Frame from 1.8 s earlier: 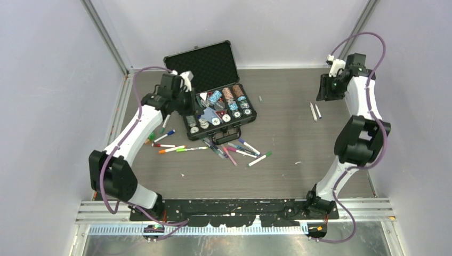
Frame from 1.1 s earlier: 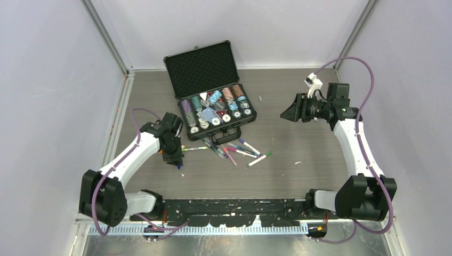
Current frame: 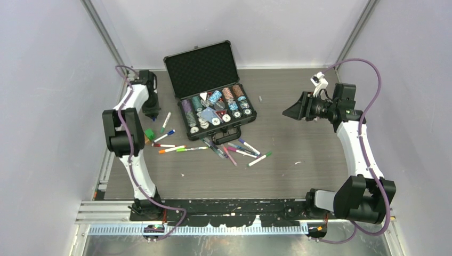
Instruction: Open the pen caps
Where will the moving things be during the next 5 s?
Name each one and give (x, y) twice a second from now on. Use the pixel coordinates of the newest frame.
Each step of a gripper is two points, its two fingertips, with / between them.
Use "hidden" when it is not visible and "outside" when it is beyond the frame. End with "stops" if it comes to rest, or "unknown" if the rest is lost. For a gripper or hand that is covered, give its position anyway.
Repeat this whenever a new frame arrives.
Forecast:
blue pen cap: (154, 118) (157, 108) (248, 97) (257, 99) (265, 101) (271, 103) hidden hidden (268, 102) stops
robot's left gripper: (153, 117)/(155, 117) (157, 106)/(159, 106) (249, 93)/(251, 93) (270, 108)/(271, 108) (271, 106)/(272, 105) (271, 100)/(272, 100) (268, 98)/(270, 97) (266, 99)/(269, 98) (266, 95)/(269, 94) (231, 83)/(251, 88) (193, 139)/(211, 142)
robot's right gripper: (284, 113)/(290, 112) (285, 114)/(291, 114) (296, 113)/(303, 113) (302, 111)/(310, 113) (302, 111)/(310, 113) (302, 111)/(309, 113) (302, 111)/(309, 113) (302, 111)/(309, 113) (301, 111)/(308, 113) (296, 119)/(303, 118) (293, 130)/(301, 127)

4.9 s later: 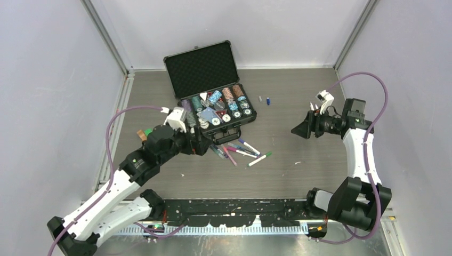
white marker body with green tip: (258, 160) (258, 160) (258, 160) (258, 160) (257, 156) (257, 152) (256, 147) (259, 138) (260, 132) stops
green pen cap: (268, 153) (268, 153) (268, 153) (268, 153) (266, 148) (263, 141) (260, 134) (259, 124) (259, 117) stops
robot's left gripper: (193, 137)/(211, 140) (208, 158)/(224, 161) (238, 162)/(247, 168) (253, 159)/(259, 164) (254, 161)/(257, 163) (255, 166)/(255, 167) (255, 152)/(256, 152) (259, 138)/(259, 138) (259, 136)/(260, 136) (256, 135)/(264, 134) (249, 134)/(258, 133)
robot's right gripper: (292, 130)/(301, 127) (294, 129)/(303, 126) (294, 130)/(303, 127) (293, 130)/(303, 128) (293, 131)/(302, 128) (292, 131)/(301, 128) (275, 128)/(280, 128) (261, 125)/(263, 126) (255, 130)/(256, 131) stops

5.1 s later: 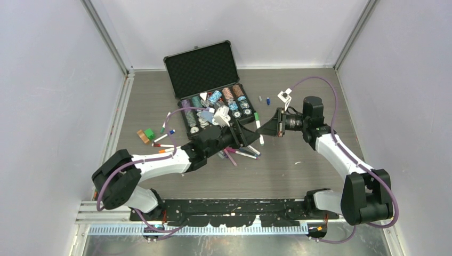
white marker body with green tip: (260, 132) (259, 134) (259, 136) (258, 137) (254, 131) (268, 134) (318, 114) (323, 113) stops
robot's left gripper: (250, 134)/(258, 133) (254, 126)/(260, 126) (254, 120)/(259, 119) (257, 121)/(257, 121) (247, 108)/(248, 108) (218, 83)/(219, 83) (218, 121)/(219, 121) (214, 133)/(214, 133) stops
robot's right gripper: (256, 132)/(257, 131) (256, 136)/(257, 136) (255, 138)/(256, 138) (255, 138)/(255, 138) (250, 131)/(250, 131) (261, 139)/(262, 138) (318, 114)/(319, 114) (328, 107)/(330, 106) (324, 112)/(326, 112) (322, 113)/(326, 113) (326, 106)/(331, 105)

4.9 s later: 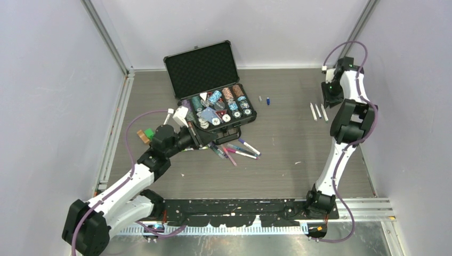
robot's left gripper: (216, 135)/(216, 135) (232, 143)/(233, 143) (255, 143)/(256, 142) (262, 139)/(263, 139) (257, 141)/(260, 142) (253, 138)/(258, 138) (218, 131)/(236, 133) (200, 148)/(216, 147) stops
robot's right gripper: (325, 107)/(330, 107) (299, 119)/(306, 116) (282, 140)/(288, 131) (293, 135)/(301, 129) (292, 136)/(299, 131) (290, 138)/(297, 134) (264, 144)/(273, 141) (259, 135)/(268, 137) (256, 136)/(263, 138) stops

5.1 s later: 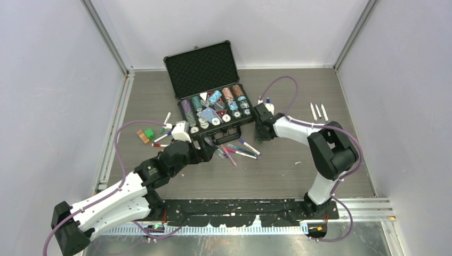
green pen cap: hidden (277, 117) (275, 99) stops
robot's left gripper: (198, 149)/(214, 148) (198, 150)/(213, 148) (197, 150)/(213, 148) (197, 151)/(213, 149) (198, 153)/(216, 151) (198, 157)/(216, 154) (209, 154)/(219, 151) (195, 154)/(207, 148) (187, 155)/(194, 146) (190, 152)/(194, 146) (192, 150)/(192, 149)
robot's right gripper: (260, 138)/(262, 138) (281, 110)/(283, 110) (274, 101)/(276, 101) (274, 98)/(277, 98) (275, 99)/(281, 99) (282, 99)/(289, 99) (281, 118)/(289, 117) stops

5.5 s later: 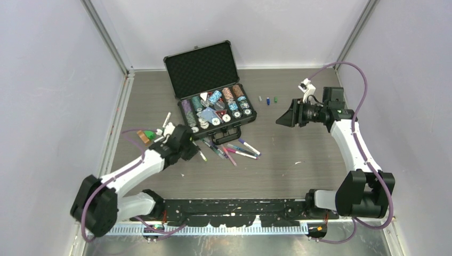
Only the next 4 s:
white highlighter body with lime tip: (198, 151) (224, 139) (239, 130) (239, 131) (239, 132) (239, 137) (240, 139) (240, 139) (234, 141)
lime highlighter cap: hidden (220, 121) (236, 113) (236, 114) (235, 117) hidden hidden hidden hidden
robot's left gripper: (198, 150)/(198, 149) (223, 136)/(223, 136) (239, 127)/(239, 127) (241, 127)/(242, 127) (234, 124)/(240, 122) (232, 121)/(236, 119) (235, 123)/(237, 121) (236, 123)/(237, 123) (219, 108)/(220, 108)
robot's right gripper: (276, 122)/(282, 120) (252, 143)/(255, 140) (242, 140)/(244, 139) (239, 138)/(240, 138) (239, 142)/(239, 142) (239, 147)/(240, 147) stops

